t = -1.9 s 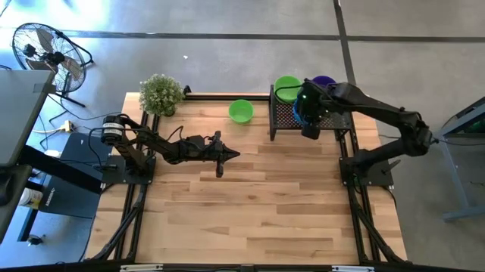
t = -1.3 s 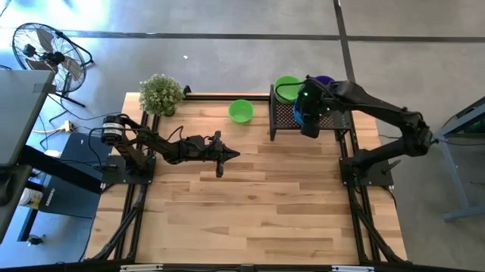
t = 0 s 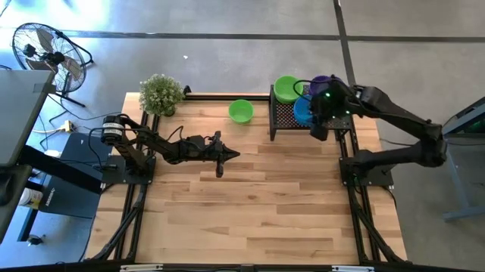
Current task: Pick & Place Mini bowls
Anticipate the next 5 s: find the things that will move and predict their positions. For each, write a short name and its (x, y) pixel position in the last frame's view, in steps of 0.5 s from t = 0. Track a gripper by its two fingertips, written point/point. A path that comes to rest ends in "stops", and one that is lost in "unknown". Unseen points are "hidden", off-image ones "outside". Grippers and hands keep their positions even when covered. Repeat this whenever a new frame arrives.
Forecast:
green mini bowl: (241, 111) (241, 111) (241, 111) (241, 111) (241, 111) (240, 111) (238, 111) (238, 115) (247, 138) (260, 151) (267, 154)
robot's left gripper: (240, 154)/(240, 154) (240, 154)/(240, 154) (240, 148)/(240, 148) (249, 139)/(249, 139) (240, 119)/(243, 124) (237, 113)/(239, 122) (238, 117)/(239, 125) (236, 124)/(236, 125) (240, 139)/(240, 139) (265, 163)/(265, 164) (268, 163)/(268, 167)
robot's right gripper: (306, 121)/(307, 115) (296, 129)/(296, 129) (292, 155)/(292, 155) (297, 168)/(297, 168) stops

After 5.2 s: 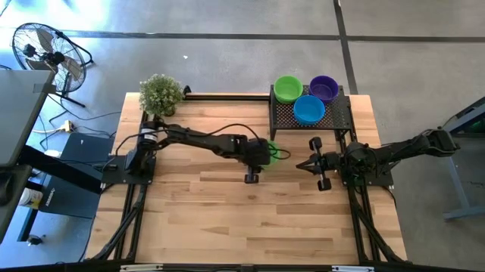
green mini bowl: (267, 155) (267, 155) (267, 155) (267, 154) (267, 153) (271, 143) (281, 112) (289, 83) (289, 84) stops
robot's left gripper: (264, 162)/(264, 168) (258, 164)/(258, 165) (243, 154)/(243, 154) (238, 151)/(238, 151) stops
robot's right gripper: (297, 167)/(297, 167) (291, 157)/(291, 157) (279, 162)/(280, 158) (269, 169)/(269, 163) (268, 167)/(268, 164) (268, 168)/(268, 168) (279, 114)/(279, 114) (286, 95)/(286, 95) (285, 96)/(285, 95) (284, 98)/(285, 96) (284, 95)/(286, 91)

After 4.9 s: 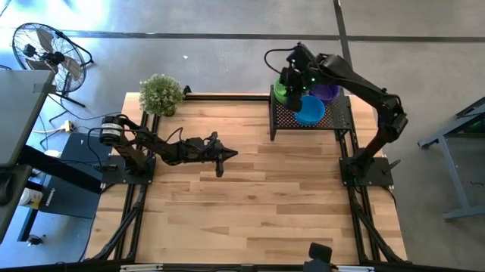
robot's left gripper: (238, 153)/(238, 153) (238, 153)/(238, 153) (238, 153)/(238, 153) (238, 153)/(238, 153) (233, 154)/(233, 154) (219, 150)/(219, 150) (211, 145)/(211, 145) (200, 137)/(200, 137) (191, 137)/(191, 137) stops
robot's right gripper: (284, 95)/(286, 90) (285, 93)/(285, 93) (289, 92)/(289, 92) (287, 92)/(287, 92) (279, 98)/(279, 98) (285, 124)/(285, 124) (297, 140)/(297, 140) (306, 144)/(306, 144) (308, 145)/(308, 145) (306, 141)/(306, 141) (306, 138)/(306, 138)

